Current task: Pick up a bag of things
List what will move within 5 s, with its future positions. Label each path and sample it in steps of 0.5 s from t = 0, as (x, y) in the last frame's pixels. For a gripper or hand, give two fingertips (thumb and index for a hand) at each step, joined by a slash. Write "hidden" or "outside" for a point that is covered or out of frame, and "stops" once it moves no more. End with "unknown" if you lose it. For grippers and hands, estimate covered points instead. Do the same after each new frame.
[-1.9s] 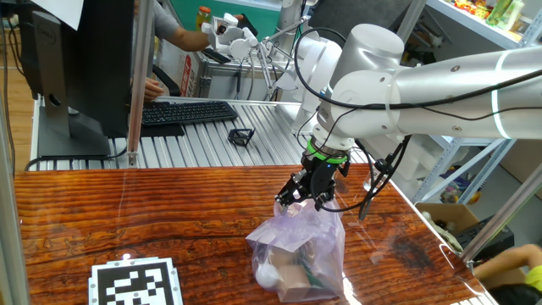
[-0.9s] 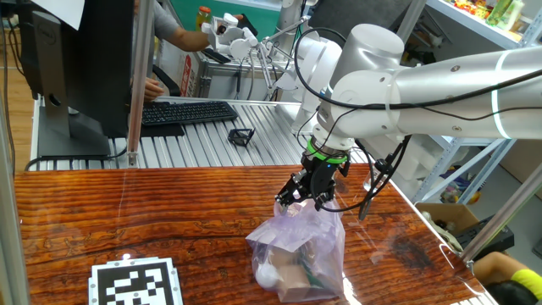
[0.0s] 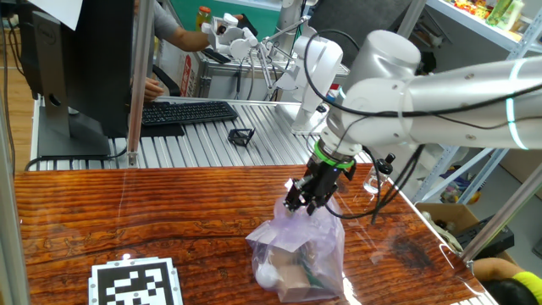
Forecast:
gripper: (285, 217)/(309, 213) (293, 217)/(297, 216) (296, 217)/(296, 217) (296, 217)/(296, 217) (296, 217)/(296, 217) (296, 217)/(296, 217) (296, 217)/(296, 217) (296, 217)/(296, 217) (292, 218)/(298, 217) (296, 218)/(296, 218) (296, 220)/(296, 220)

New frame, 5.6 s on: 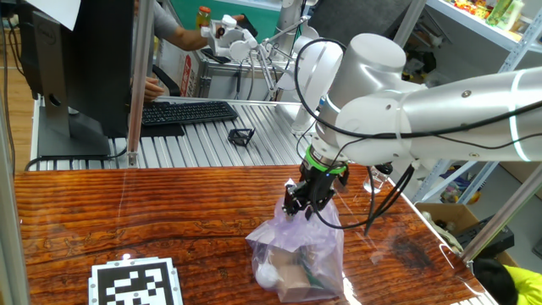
human hand on the right: (220, 31)/(243, 17) (221, 32)/(244, 18) (222, 34)/(245, 19) (225, 36)/(248, 20) (229, 38)/(250, 23) (229, 40)/(251, 25) (229, 42)/(251, 28) (229, 43)/(251, 30) stops
gripper: (291, 222)/(300, 220) (280, 222)/(310, 217) (283, 223)/(316, 217) (289, 224)/(321, 217) (294, 225)/(325, 218) (295, 227)/(326, 220) (293, 231)/(324, 224) (293, 232)/(323, 227) (293, 234)/(322, 230) (295, 236)/(317, 232) (302, 236)/(308, 235)

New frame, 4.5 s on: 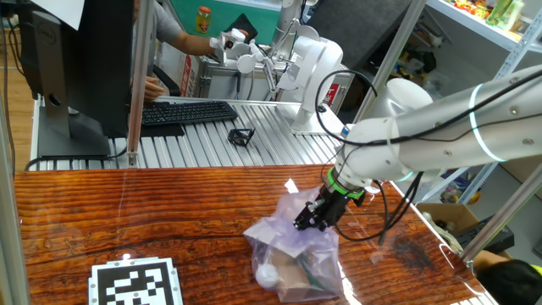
human hand on the right: (229, 44)/(247, 33) (229, 44)/(247, 33) (229, 44)/(247, 33) (229, 43)/(246, 32) (229, 41)/(246, 30) (229, 39)/(246, 27) (229, 35)/(246, 24) (228, 32)/(246, 19) (228, 29)/(245, 16) (228, 25)/(245, 12) (228, 22)/(245, 9)
gripper: (295, 236)/(317, 232) (302, 236)/(308, 235) (305, 235)/(305, 235) (305, 234)/(305, 234) (306, 232)/(306, 232) (307, 229)/(307, 229) (307, 225)/(307, 225) (308, 221)/(308, 221) (308, 215)/(308, 215) (309, 209)/(309, 209) (310, 205)/(310, 205)

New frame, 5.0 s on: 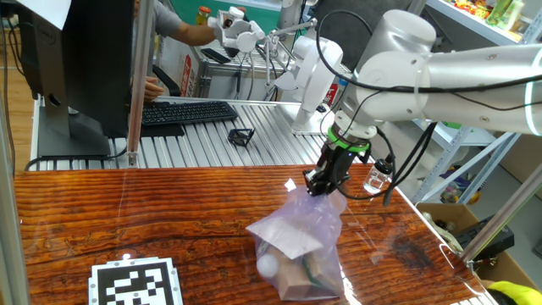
translucent purple plastic bag of items: (302, 244) (303, 241) (305, 234) (308, 227) (310, 220) (311, 216) (312, 213) stops
human hand on the right: (228, 22)/(245, 9) (228, 19)/(244, 6) (228, 15)/(244, 4) (229, 11)/(245, 3) (229, 8)/(246, 1) (230, 5)/(245, 0) stops
gripper: (310, 205)/(310, 205) (311, 198)/(311, 198) (314, 192)/(314, 192) (315, 183)/(315, 183) (318, 178)/(318, 178) (322, 171)/(322, 171) (325, 168)/(325, 168) (328, 163)/(328, 163) stops

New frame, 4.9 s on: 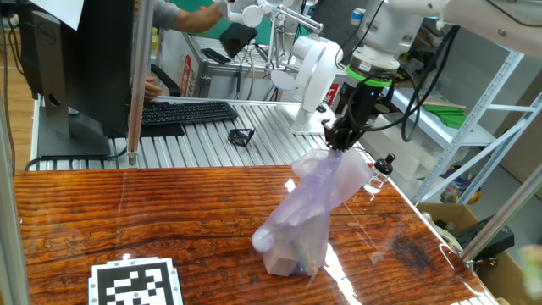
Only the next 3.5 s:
translucent purple plastic bag of items: (309, 210) (309, 210) (309, 210) (310, 210) (308, 214) (302, 222) stops
human hand on the left: (157, 80)/(163, 90) (157, 80)/(163, 90) (157, 80)/(163, 90) (157, 80)/(163, 90) (157, 80)/(163, 90) (159, 80)/(165, 90) (168, 80)/(174, 89) (172, 80)/(178, 88)
gripper: (330, 163)/(330, 163) (329, 163)/(329, 163) (329, 163)/(329, 163) (329, 163)/(329, 163) (329, 163)/(329, 163) (326, 164)/(332, 162) (318, 163)/(342, 158) (314, 161)/(348, 154)

